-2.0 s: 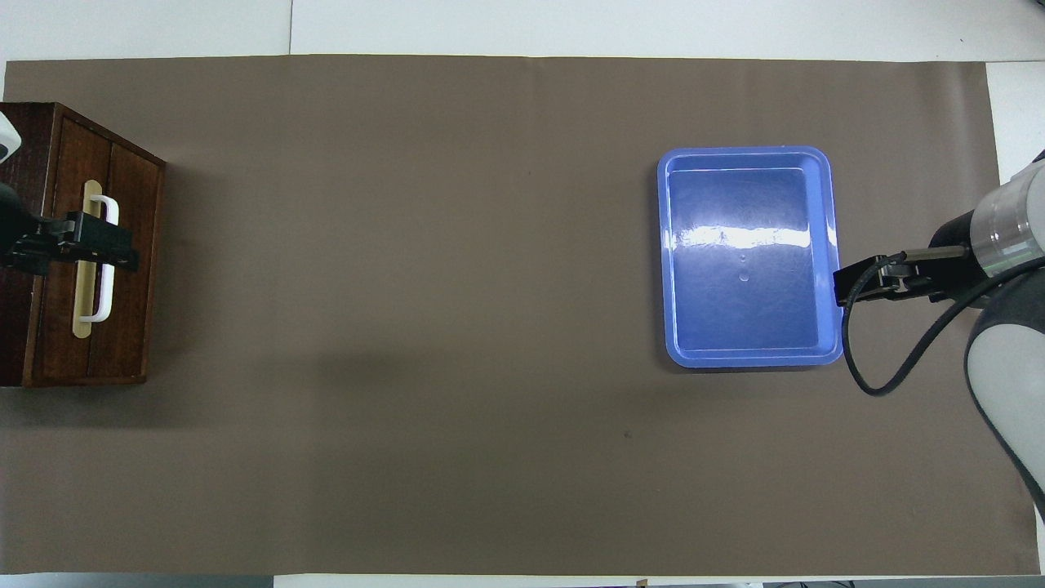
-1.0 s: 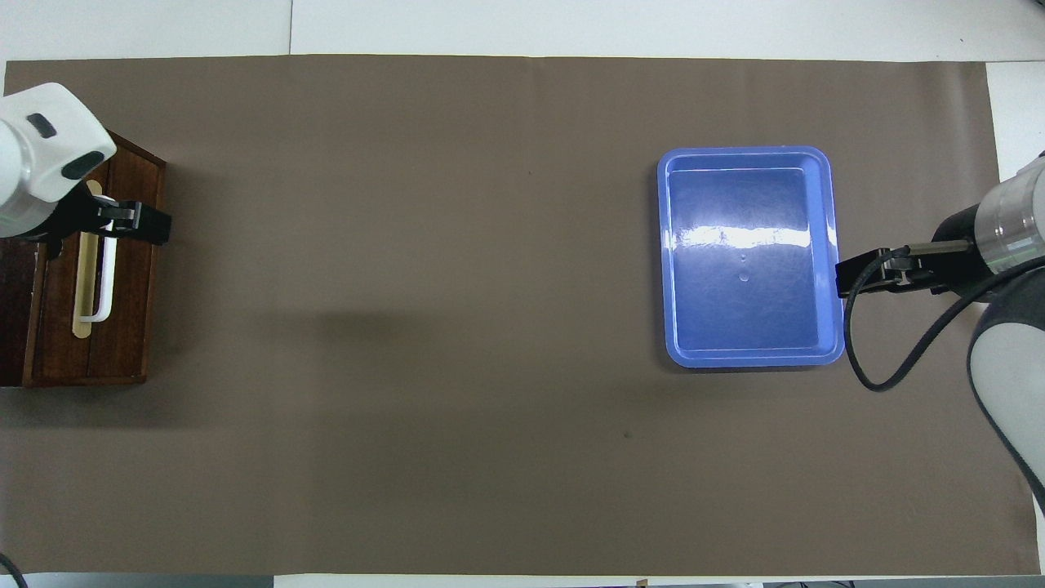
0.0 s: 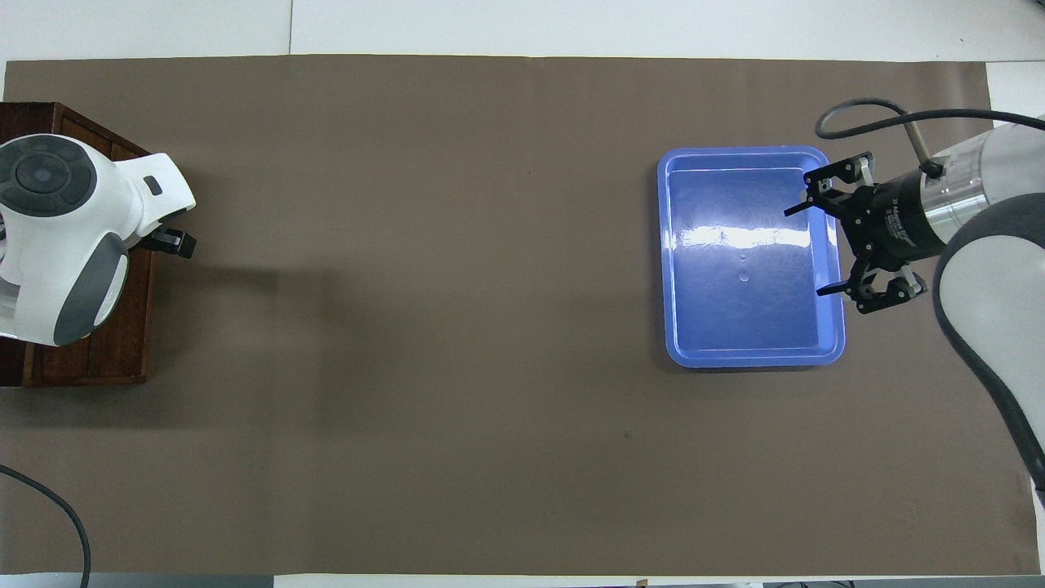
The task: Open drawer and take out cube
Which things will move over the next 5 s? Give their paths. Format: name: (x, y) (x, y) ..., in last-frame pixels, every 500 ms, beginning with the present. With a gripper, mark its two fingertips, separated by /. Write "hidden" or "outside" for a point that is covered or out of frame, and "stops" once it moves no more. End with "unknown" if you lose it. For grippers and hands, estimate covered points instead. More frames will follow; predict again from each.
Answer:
wooden drawer with white handle: (75, 255) (89, 255) (114, 255) (127, 255) stops
robot's left gripper: (171, 245)/(98, 226) (231, 237)/(161, 230) (281, 235)/(213, 234) (301, 237)/(234, 235) (298, 237)/(230, 237) (282, 224)/(210, 228) (169, 182)/(100, 221) (112, 178)/(90, 244) (118, 220)/(109, 287) (124, 246)/(116, 305) (116, 242)/(112, 281)
robot's right gripper: (817, 285)/(787, 213) (723, 289)/(703, 218) (716, 302)/(691, 235) (700, 297)/(679, 229) (681, 299)/(660, 231) (682, 300)/(661, 232) (698, 305)/(676, 238) (679, 275)/(663, 203) (590, 255)/(576, 186) (554, 262)/(542, 196) (556, 261)/(543, 196)

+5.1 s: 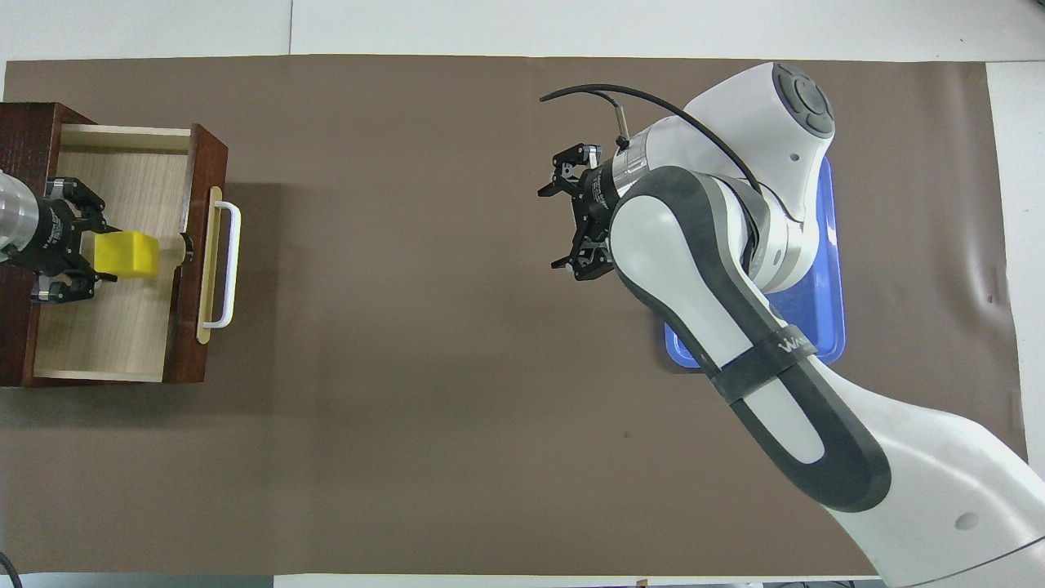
yellow cube: (124, 253) (184, 208) (316, 222) (405, 256) (408, 258) (408, 257) (409, 256) stops
robot's left gripper: (107, 230)/(103, 270) (173, 189)/(174, 233) (349, 222)/(355, 264) (387, 238)/(392, 278) stops
robot's right gripper: (557, 261)/(545, 195) (557, 258)/(545, 193) (557, 261)/(546, 196) (555, 264)/(543, 200) (502, 293)/(486, 227) (477, 307)/(461, 241) (460, 293)/(446, 224) (443, 287)/(431, 219) (435, 296)/(422, 229) (433, 278)/(425, 233) (432, 274)/(426, 235)

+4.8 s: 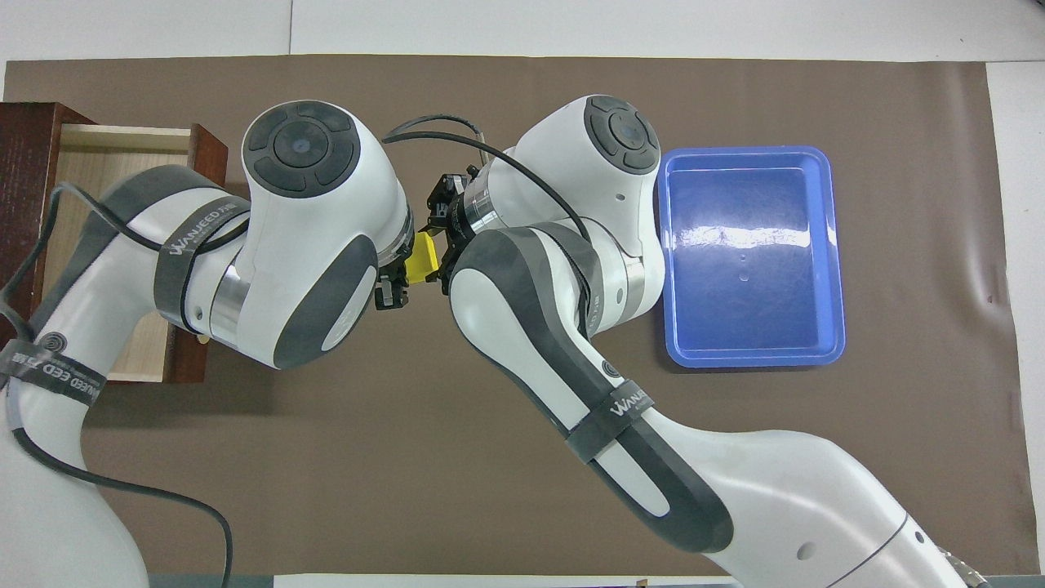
wooden drawer with white handle: (127, 255) (127, 255) (127, 255) (122, 255) (101, 255) (81, 255) stops
yellow cube: (418, 258) (416, 258) (413, 258) (522, 210) (673, 213) (755, 249) (760, 265) (751, 267) stops
robot's left gripper: (395, 241)/(399, 281) (392, 234)/(398, 284) (333, 212)/(338, 279) (233, 217)/(227, 281) (169, 213)/(156, 277) (104, 214)/(89, 279) (94, 215)/(78, 280) (102, 211)/(70, 275) (147, 230)/(85, 284) (167, 263)/(85, 293) (170, 278)/(84, 297)
robot's right gripper: (432, 274)/(426, 235) (432, 275)/(426, 236) (433, 275)/(426, 236) (507, 228)/(504, 190) (710, 223)/(706, 187) (775, 277)/(768, 243) (772, 281)/(768, 248) (760, 283)/(758, 250) (765, 292)/(761, 240) (798, 293)/(788, 227) (858, 323)/(807, 255)

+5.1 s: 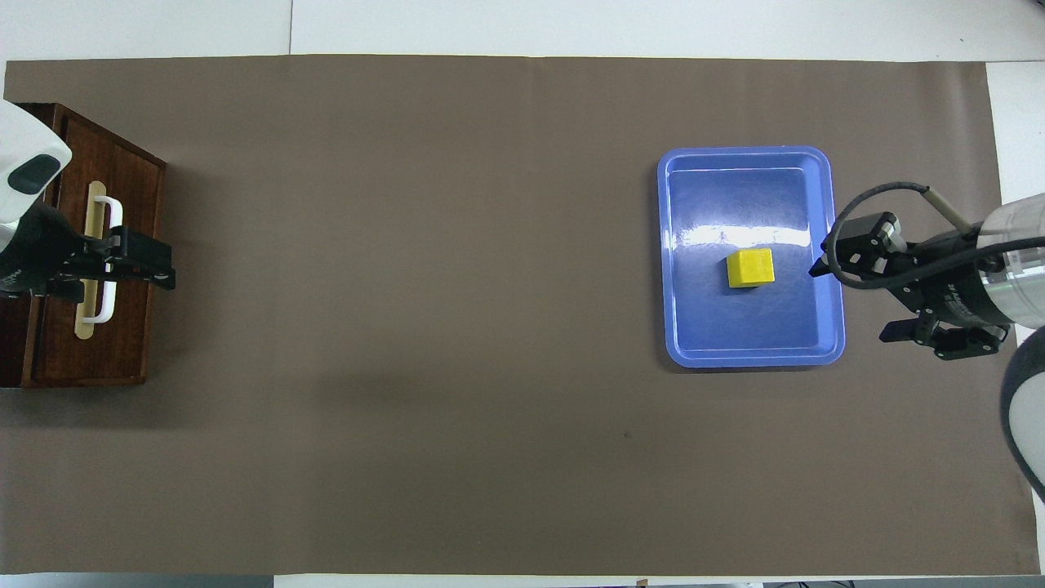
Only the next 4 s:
robot's left gripper: (166, 279)/(80, 292) (156, 280)/(70, 288) (149, 278)/(63, 287) (146, 271)/(60, 279) stops
robot's right gripper: (882, 328)/(818, 269) (906, 327)/(833, 277) (906, 327)/(833, 277) (934, 315)/(853, 275) (939, 307)/(891, 232) (948, 299)/(882, 240) (957, 270)/(873, 252) (950, 272)/(865, 263) (964, 275)/(876, 266)

